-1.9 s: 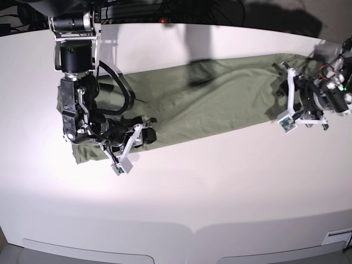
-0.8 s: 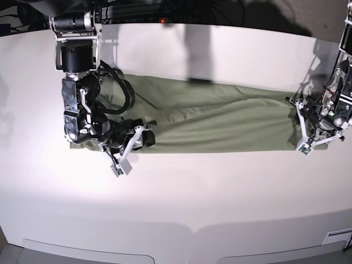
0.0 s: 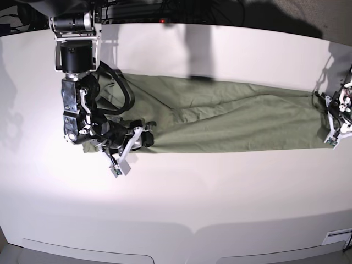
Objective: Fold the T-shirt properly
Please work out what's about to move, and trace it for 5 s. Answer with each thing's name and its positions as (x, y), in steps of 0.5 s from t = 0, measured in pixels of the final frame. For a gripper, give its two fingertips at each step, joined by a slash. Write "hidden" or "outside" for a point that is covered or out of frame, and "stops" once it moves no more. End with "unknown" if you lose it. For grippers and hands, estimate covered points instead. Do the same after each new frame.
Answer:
robot's left gripper: (346, 122)/(335, 113) outside/(343, 135) outside outside (336, 170)/(319, 158) (326, 170)/(310, 157) (345, 173)/(329, 161) (351, 147)/(336, 139) (345, 131)/(333, 134) (338, 124)/(324, 123) (327, 117)/(314, 119)
robot's right gripper: (150, 142)/(140, 145) (150, 146)/(139, 150) (146, 189)/(134, 196) (115, 199)/(102, 202) (99, 202)/(88, 205) (101, 164)/(89, 168) (109, 129)/(95, 137) (123, 113)/(108, 122) (132, 111)/(117, 120) (136, 110)/(120, 120) (136, 110)/(120, 120)

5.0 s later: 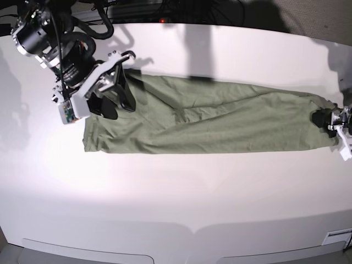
olive green T-shirt: (203, 117) (202, 117) (201, 118) (194, 121) (182, 118) (173, 116) (171, 116) stops
robot's left gripper: (327, 117)/(314, 119) (324, 123)/(312, 125) (319, 127)/(318, 127) (306, 142)/(305, 142) (270, 136)/(270, 136) (220, 127)/(220, 127) (216, 121)/(215, 120) (217, 121)/(217, 121) (217, 121)/(217, 121) (201, 127)/(195, 125) (150, 144)/(144, 140)
robot's right gripper: (136, 110)/(120, 120) (136, 110)/(120, 120) (136, 110)/(120, 120) (134, 112)/(118, 122) (128, 125)/(111, 134) stops

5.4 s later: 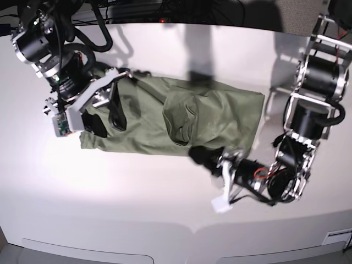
olive green T-shirt: (170, 116) (170, 116) (170, 116) (170, 116) (170, 116) (169, 116) (194, 125) (209, 130) (208, 130) (208, 130) (205, 131)
robot's left gripper: (196, 160)/(188, 155) (186, 133)/(180, 129) (174, 131)/(168, 125) (181, 143)/(175, 137) (175, 147)/(169, 142) (222, 138)/(219, 136) (232, 133)/(231, 133) (265, 134)/(263, 133) (260, 146)/(247, 136) (254, 154)/(241, 143) (254, 153)/(241, 142)
robot's right gripper: (127, 129)/(110, 138) (127, 129)/(110, 138) (127, 129)/(110, 138) (127, 129)/(110, 138) (127, 129)/(111, 138) (127, 129)/(111, 138) (127, 128)/(110, 137) (122, 128)/(100, 140) (121, 145)/(94, 154) (134, 150)/(114, 150) (155, 132)/(138, 131)

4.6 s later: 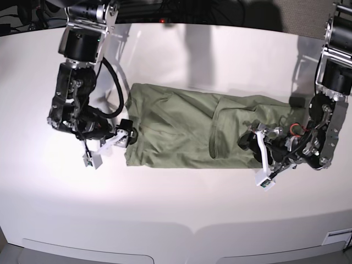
olive green T-shirt: (208, 130) (205, 132) (201, 133) (202, 134) (223, 133) (244, 131) (251, 132) (250, 133) (246, 136) (241, 141) (244, 144)
robot's left gripper: (254, 154)/(241, 143) (254, 153)/(242, 142) (238, 137)/(224, 126) (224, 143)/(210, 132) (251, 188)/(236, 177) (303, 212)/(287, 204) (301, 178)/(286, 169) (288, 142)/(274, 134) (244, 137)/(229, 128) (247, 162)/(232, 152) (266, 169)/(251, 160)
robot's right gripper: (136, 144)/(116, 144) (161, 129)/(145, 129) (155, 127)/(154, 127) (159, 151)/(157, 151) (187, 165)/(185, 166) (238, 153)/(237, 154) (251, 148)/(249, 150) (249, 150)/(248, 151) (249, 156)/(248, 157) (253, 165)/(252, 167) (256, 162)/(254, 163)

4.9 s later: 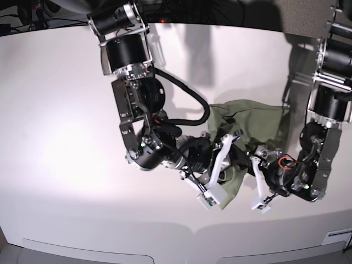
olive green T-shirt: (245, 144) (243, 141) (240, 141) (245, 140) (246, 141) (246, 141) (246, 141) (247, 142) (251, 146) (243, 155) (239, 160)
robot's left gripper: (261, 171)/(246, 162) (297, 167)/(282, 158) (286, 131)/(272, 122) (332, 159)/(318, 149) (344, 172)/(329, 164) (276, 164)/(261, 154) (255, 130)/(241, 117) (226, 103)/(212, 90) (245, 117)/(230, 105) (254, 123)/(239, 111) (255, 128)/(240, 116)
robot's right gripper: (255, 161)/(254, 163) (248, 160)/(246, 161) (248, 157)/(246, 158) (287, 137)/(278, 150) (271, 165)/(261, 178) (226, 182)/(215, 189) (219, 177)/(208, 184) (228, 173)/(218, 181) (221, 148)/(213, 158) (208, 133)/(201, 143) (208, 110)/(202, 121)

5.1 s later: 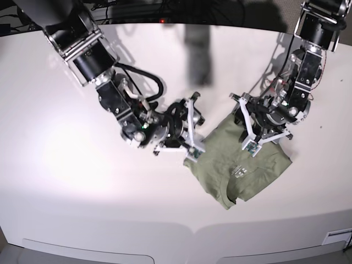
olive green T-shirt: (238, 161) (236, 160) (233, 159) (228, 158) (224, 157) (220, 158) stops
robot's left gripper: (255, 127)/(240, 115) (254, 125)/(239, 114) (254, 129)/(239, 118) (255, 129)/(240, 118) (255, 130)/(239, 119) (269, 147)/(253, 136) (267, 159)/(249, 149) (312, 129)/(290, 121) (319, 33)/(299, 23) outside outside
robot's right gripper: (211, 121)/(203, 132) (225, 171)/(214, 179) (213, 152)/(203, 161) (218, 135)/(208, 144) (224, 149)/(213, 158) (232, 172)/(220, 183) (175, 181)/(161, 189) (108, 102)/(94, 111) (97, 2)/(84, 12) outside outside

